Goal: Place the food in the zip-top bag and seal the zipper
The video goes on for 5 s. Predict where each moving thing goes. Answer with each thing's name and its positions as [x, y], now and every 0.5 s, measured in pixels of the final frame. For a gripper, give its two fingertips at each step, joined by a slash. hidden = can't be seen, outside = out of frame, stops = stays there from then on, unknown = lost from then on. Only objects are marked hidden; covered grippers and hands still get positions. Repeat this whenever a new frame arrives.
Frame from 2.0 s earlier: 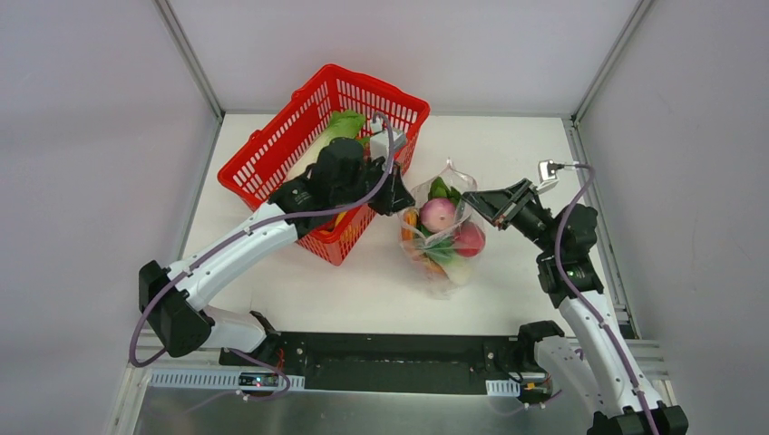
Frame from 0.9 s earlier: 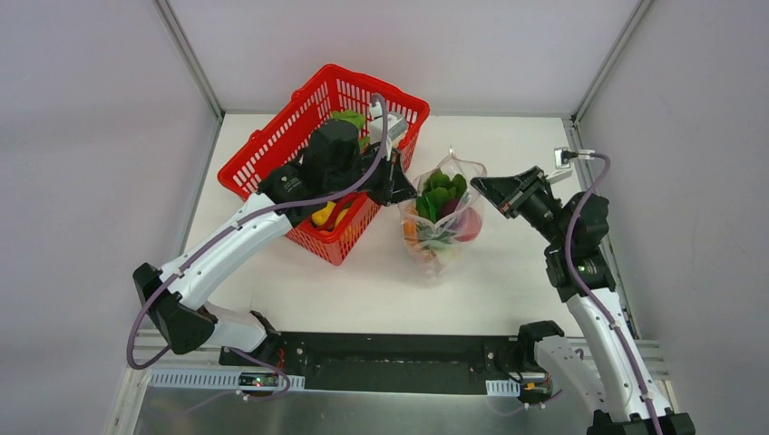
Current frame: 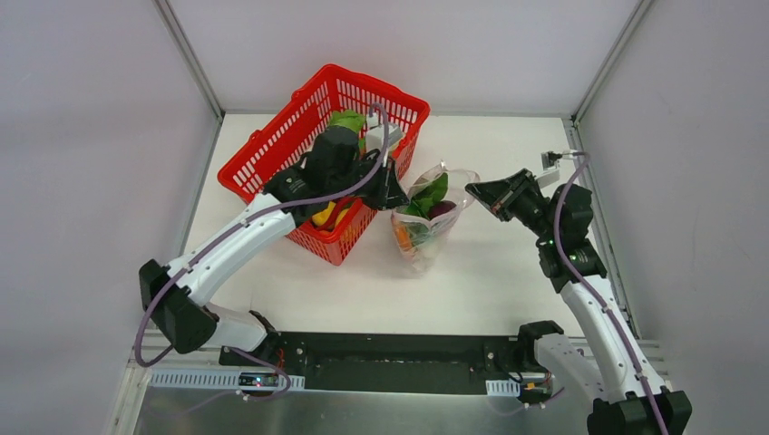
clear zip-top bag with vegetables: [430, 214] [437, 216] [455, 226] stops
oval yellow lemon: [341, 215] [341, 215] [341, 215] [341, 215] [341, 215] hidden [342, 214] [342, 202] [345, 182] [394, 185] [435, 201]
robot's left gripper: [410, 199]/[410, 200] [407, 189]/[413, 193] [347, 168]/[379, 181] [318, 180]/[350, 185] [334, 206]/[361, 209] [335, 214]/[362, 219] [344, 225]/[354, 227] [335, 202]/[347, 205] [331, 183]/[343, 187] [382, 188]/[391, 194] [424, 200]/[433, 206]

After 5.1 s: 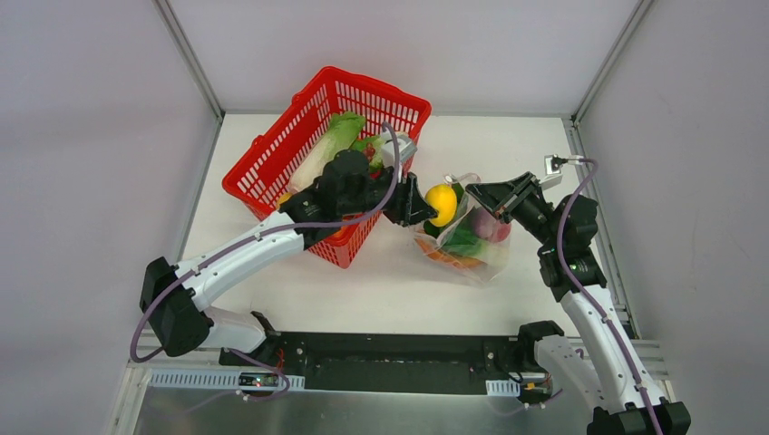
oval yellow lemon: [441, 204] [448, 204] [458, 216] stops
round yellow fruit: hidden hidden hidden hidden hidden [328, 214] [328, 214] [328, 214] [328, 214] [328, 213] [329, 197]
robot's left gripper: [428, 204]/[437, 210] [436, 203]/[444, 209] [434, 214]/[448, 222] [434, 204]/[452, 216] [395, 185]/[421, 203] [355, 178]/[389, 196] [319, 187]/[356, 195] [317, 202]/[350, 204] [317, 211]/[349, 210] [320, 215]/[341, 213] [316, 202]/[337, 200]

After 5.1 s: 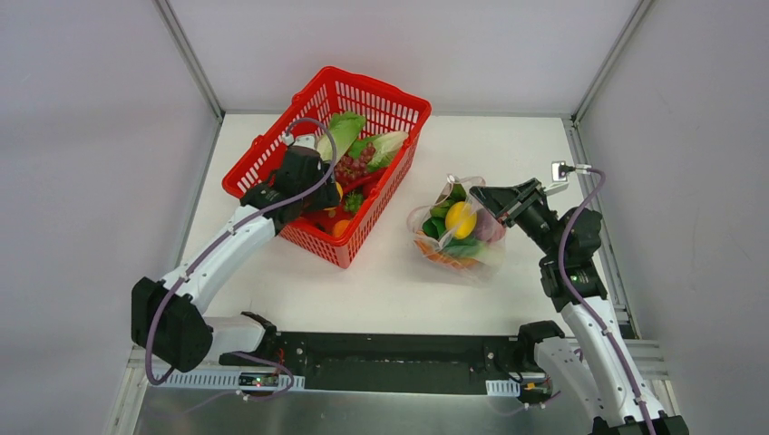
round yellow fruit: [329, 193] [370, 196] [412, 198] [431, 207] [437, 215] [443, 216] [442, 219] [439, 218] stops
robot's left gripper: [315, 198]/[336, 196] [315, 192]/[336, 192] [402, 194]/[416, 205] [433, 211]/[444, 224] [420, 209]/[435, 220] [430, 218]/[445, 231] [426, 218]/[450, 240] [403, 200]/[430, 222] [407, 218]/[429, 223] [404, 203]/[424, 203] [411, 203]/[419, 203]

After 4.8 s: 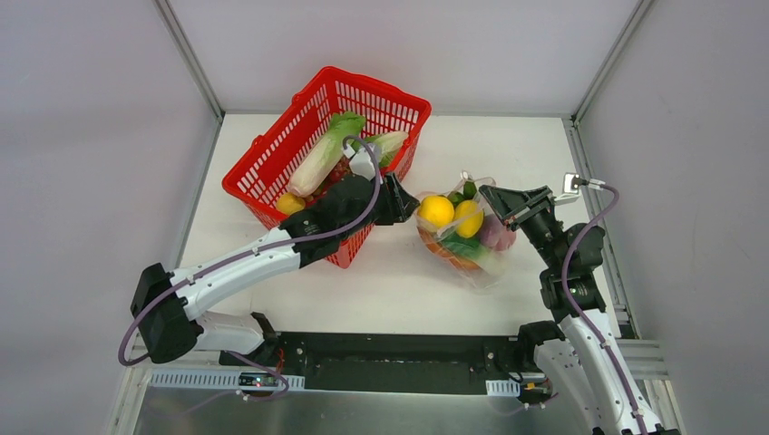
clear zip-top bag with vegetables: [466, 230] [469, 231] [432, 219] [423, 228] [419, 227] [417, 228] [416, 223] stops
oval yellow lemon: [469, 219] [470, 220] [446, 218] [447, 233] [438, 241] [422, 255] [418, 248] [412, 245] [406, 245] stops
round yellow fruit: [436, 213] [440, 217] [441, 202] [460, 220] [445, 231] [407, 252] [401, 238] [393, 235] [389, 235] stops
robot's left gripper: [405, 201]/[418, 201] [422, 208]/[422, 208] [434, 180]/[435, 181] [423, 188]/[423, 188] [418, 194]/[418, 194] [429, 179]/[429, 179] [441, 165]/[441, 165] [420, 177]/[420, 177] stops
robot's right gripper: [483, 185]/[483, 185] [480, 186]/[480, 186] [478, 189]/[480, 189] [479, 177]/[489, 179] [485, 186]/[494, 187] [457, 220]/[465, 208] [441, 244]/[449, 223] [426, 247]/[436, 227] [412, 253]/[423, 227] [406, 233]/[415, 217] [414, 221]/[414, 221]

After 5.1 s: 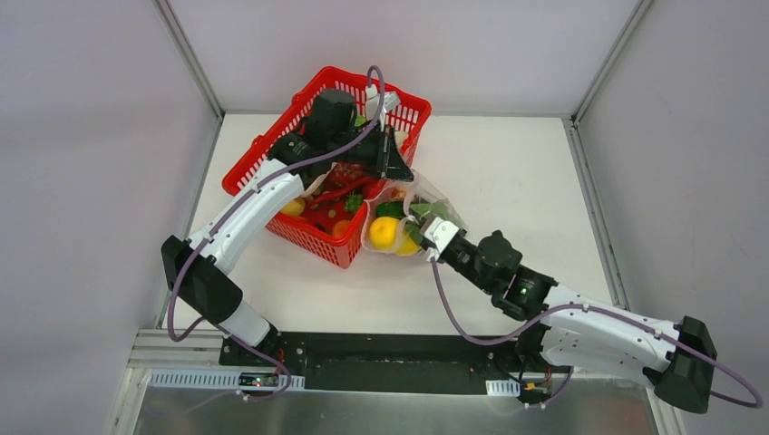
clear zip-top bag with vegetables: [413, 219] [433, 234] [435, 237] [435, 239] [435, 240] [435, 240] [435, 241] [438, 243] [435, 246] [427, 250] [427, 251]
oval yellow lemon: [406, 242] [434, 247] [432, 248] [430, 251] [429, 252] [429, 252] [429, 251] [428, 250] [425, 253] [421, 261] [421, 261]
round yellow fruit: [384, 233] [412, 231] [409, 232] [407, 235] [406, 236] [406, 236] [406, 235] [408, 231] [403, 237] [394, 250] [395, 249]
robot's left gripper: [415, 176]/[415, 176] [382, 172]/[399, 181] [395, 166]/[413, 195] [448, 169]/[454, 193] [457, 192]/[458, 206] [455, 198]/[456, 208] [459, 204]/[459, 205] [448, 205]/[448, 207] [440, 205]/[440, 206] [436, 213]/[436, 215] [440, 215]/[440, 217]
robot's right gripper: [415, 220]/[416, 220] [459, 204]/[460, 203] [455, 203]/[455, 203] [451, 210]/[451, 210] [451, 211]/[451, 211] [452, 211]/[453, 211] [454, 210]/[454, 210] [457, 210]/[457, 210] [448, 217]/[459, 202] [437, 223]/[445, 206] [435, 219]/[439, 209]

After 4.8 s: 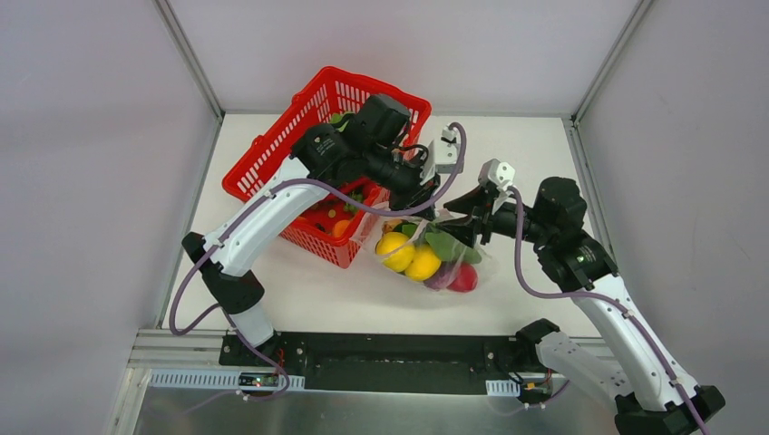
clear zip-top bag with vegetables: [427, 251] [427, 250] [430, 248] [432, 245] [423, 246] [409, 252] [409, 254] [414, 251] [428, 239] [441, 232] [454, 226]
oval yellow lemon: [421, 262] [421, 259] [425, 254] [431, 251] [427, 252] [412, 256] [414, 257] [423, 253] [438, 239] [448, 232] [458, 225]
round yellow fruit: [394, 251] [396, 247] [401, 242] [406, 238] [402, 238] [392, 236] [396, 238] [405, 235] [417, 226] [428, 217] [439, 207]
robot's left gripper: [437, 215]/[437, 217] [440, 214]/[440, 216] [434, 212]/[434, 214] [421, 213]/[421, 215] [418, 218]/[419, 220] [420, 215]/[420, 217] [422, 219]/[422, 221] [420, 215]/[420, 216] [412, 212]/[413, 214] [395, 218]/[395, 219] [387, 211]/[397, 238]
robot's right gripper: [436, 223]/[443, 206] [437, 215]/[437, 214] [450, 210]/[450, 210] [464, 200]/[464, 199] [460, 203]/[471, 194] [440, 221]/[451, 196] [439, 220]/[441, 216] [449, 209]/[449, 209] [464, 195]/[464, 195] [477, 188]/[477, 188] [484, 185]/[484, 185]

